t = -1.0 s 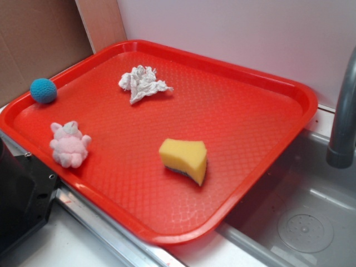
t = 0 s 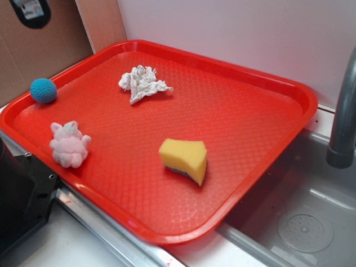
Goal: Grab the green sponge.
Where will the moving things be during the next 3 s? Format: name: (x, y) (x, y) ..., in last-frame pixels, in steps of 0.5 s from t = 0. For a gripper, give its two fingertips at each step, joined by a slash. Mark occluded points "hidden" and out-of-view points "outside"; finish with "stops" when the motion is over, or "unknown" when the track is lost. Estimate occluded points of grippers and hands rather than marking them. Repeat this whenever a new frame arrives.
yellow sponge with dark green pad: (184, 160) (184, 160) (184, 160) (184, 160) (183, 157) (161, 110) (126, 35)
robot's right gripper: (46, 2)/(50, 21) (109, 35)/(96, 65) (157, 89)/(142, 123) (189, 141)/(172, 173) (189, 158)/(177, 179) (174, 110)/(173, 124) (120, 47)/(127, 51)

